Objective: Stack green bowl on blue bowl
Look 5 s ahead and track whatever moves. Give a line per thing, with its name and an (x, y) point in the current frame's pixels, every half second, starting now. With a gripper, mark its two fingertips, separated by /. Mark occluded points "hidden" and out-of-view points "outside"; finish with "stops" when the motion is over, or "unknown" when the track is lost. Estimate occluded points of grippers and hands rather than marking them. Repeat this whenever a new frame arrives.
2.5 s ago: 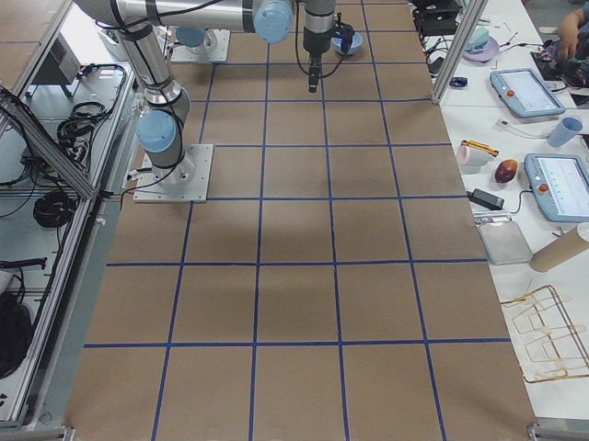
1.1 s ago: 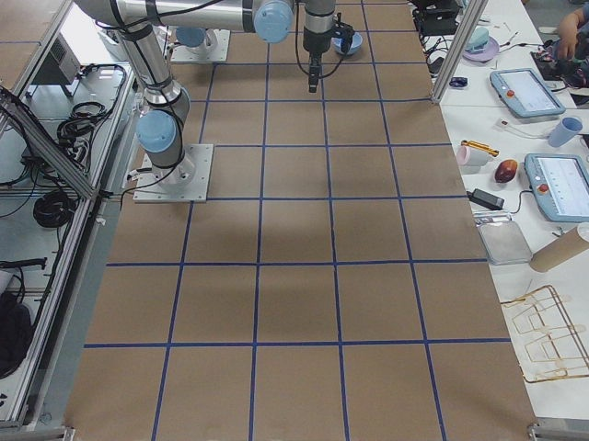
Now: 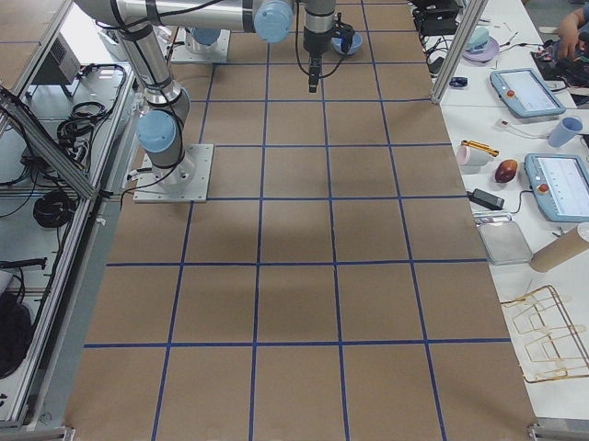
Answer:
robot's left gripper: outside outside outside outside outside outside/(274, 2) outside/(273, 4) (273, 0)/(274, 6) (273, 4)/(273, 7) stops

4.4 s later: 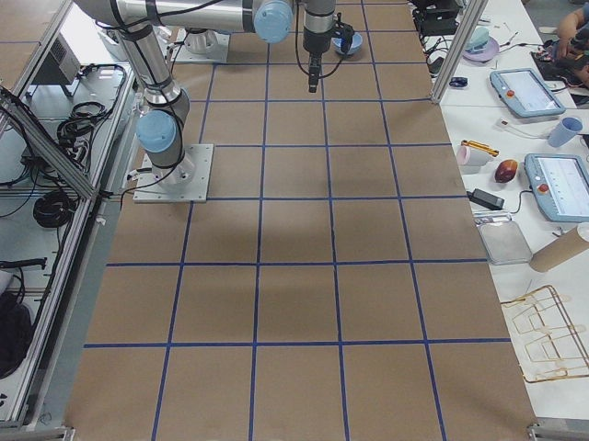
robot's left gripper: (273, 5)/(273, 7) (273, 5)/(273, 6) (273, 5)/(273, 6) (273, 5)/(273, 6) (273, 5)/(273, 6) outside/(274, 0) outside outside outside (328, 4)/(329, 4) (334, 14)/(335, 14)

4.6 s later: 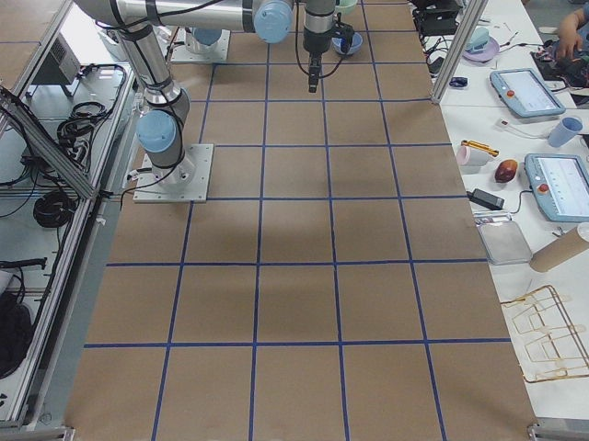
green bowl: (344, 3) (348, 10) (352, 17) (354, 23) (353, 26) (351, 32) (350, 37) stops
robot's left gripper: (329, 7)/(330, 7) (337, 16)/(338, 16) (340, 22)/(341, 22) (340, 26)/(340, 26) (340, 29)/(340, 29) (339, 29)/(341, 30) (338, 22)/(344, 23) (336, 8)/(342, 13) outside outside outside

